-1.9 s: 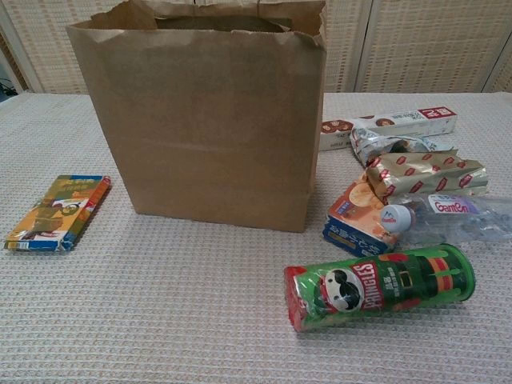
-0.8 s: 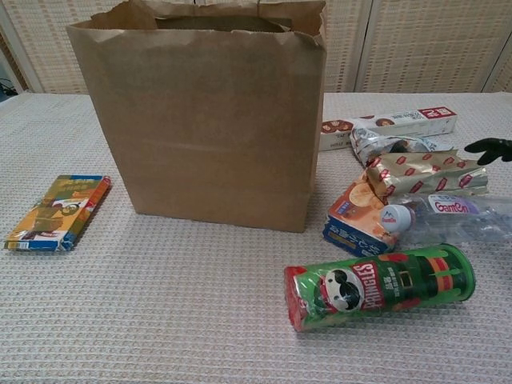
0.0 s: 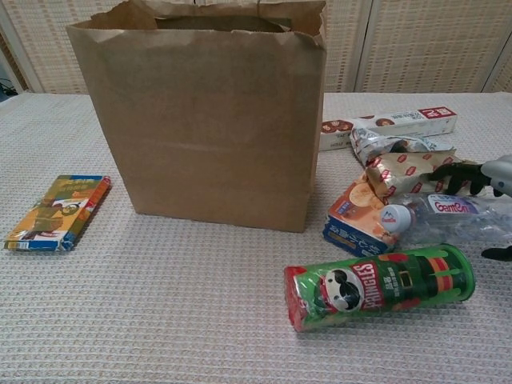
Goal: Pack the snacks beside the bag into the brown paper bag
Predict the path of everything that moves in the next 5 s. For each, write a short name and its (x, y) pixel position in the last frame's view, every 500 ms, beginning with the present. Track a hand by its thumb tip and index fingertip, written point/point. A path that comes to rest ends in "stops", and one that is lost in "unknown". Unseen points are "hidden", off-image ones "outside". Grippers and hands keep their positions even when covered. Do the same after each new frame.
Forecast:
clear plastic water bottle: (453, 219) (450, 218) (470, 163) hidden hidden (253, 5) (234, 12) hidden hidden hidden hidden
gold and red snack packet: (423, 175) (418, 173) (418, 173) (418, 173) (418, 173) (418, 173) (418, 173) (418, 173) (418, 173) (418, 173) (410, 168)
green Pringles can: (378, 286) (384, 295) (378, 284) stops
five-fingered robot hand: (482, 254)/(428, 178) (464, 248)/(426, 196) (480, 200)/(462, 160) outside outside outside (202, 31)/(192, 0) (250, 6)/(235, 0) outside (461, 147)/(432, 70) (415, 175)/(389, 114)

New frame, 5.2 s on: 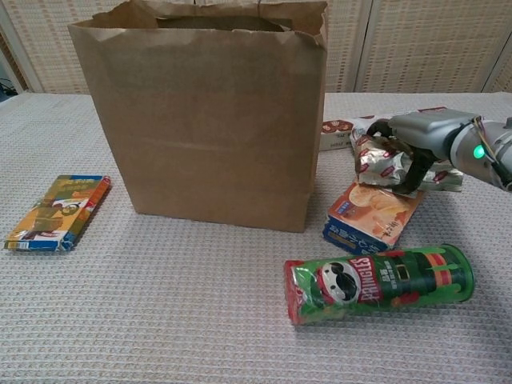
gold and red snack packet: (406, 166) (442, 144) (485, 2) hidden (228, 11) hidden hidden hidden hidden hidden hidden
five-fingered robot hand: (393, 190)/(368, 136) (411, 154)/(401, 118) outside outside (208, 13)/(196, 0) (228, 11)/(213, 0) (312, 42)/(282, 3) (432, 97)/(378, 9) (455, 213)/(365, 122) (433, 303)/(329, 213) (379, 328)/(297, 247)

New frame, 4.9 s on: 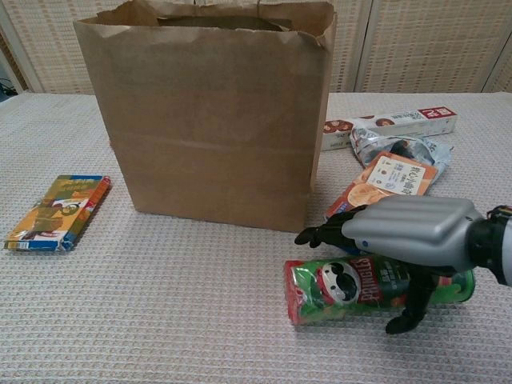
green Pringles can: (378, 283) (398, 294) (427, 193) (472, 5) hidden (284, 2) (214, 10) hidden hidden hidden hidden
five-fingered robot hand: (387, 330)/(296, 242) (347, 321)/(301, 270) (360, 251)/(317, 192) outside outside outside (200, 2)/(168, 0) outside outside (459, 178)/(386, 97) (458, 214)/(372, 152)

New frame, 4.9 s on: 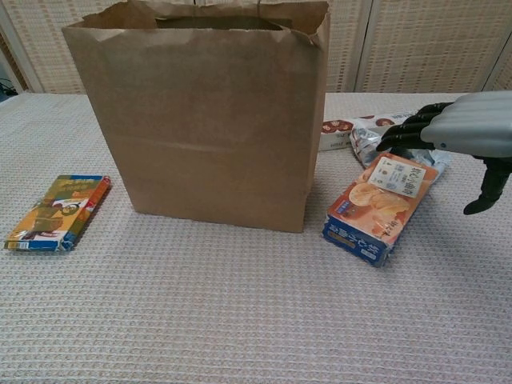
orange and blue cookie box: (378, 208) (378, 208) (374, 207) (382, 204) (416, 80) hidden hidden (248, 10) (238, 24) hidden hidden
five-fingered robot hand: (465, 212)/(377, 149) (429, 222)/(353, 164) (399, 230)/(333, 174) (402, 228)/(353, 181) (430, 114)/(395, 35) outside outside outside outside outside outside

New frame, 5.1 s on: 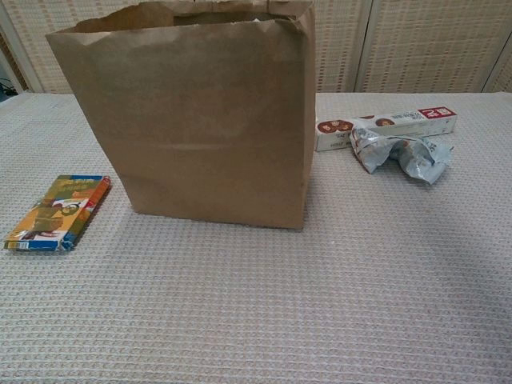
crumpled silver snack bag: (401, 153) (401, 153) (401, 153) (401, 153) (401, 153) (394, 152) (394, 66) hidden hidden (282, 2) (230, 10)
five-fingered robot hand: outside (454, 130)/(436, 46) (428, 162)/(411, 96) (406, 166)/(388, 116) (393, 167)/(382, 136) (385, 161)/(375, 133) (389, 74)/(381, 28) outside outside (269, 8)/(256, 0) (226, 10)/(212, 0)

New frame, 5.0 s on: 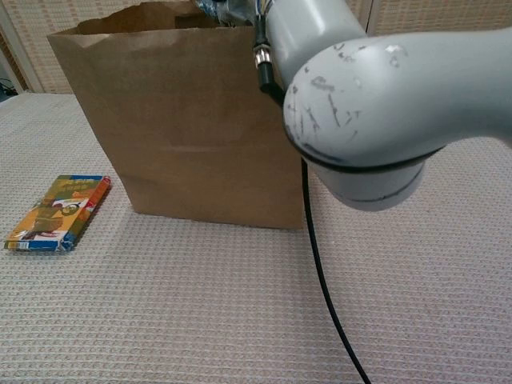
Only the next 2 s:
five-fingered robot hand: (226, 10)/(212, 0) (208, 25)/(204, 0) (214, 14)/(204, 0) outside outside

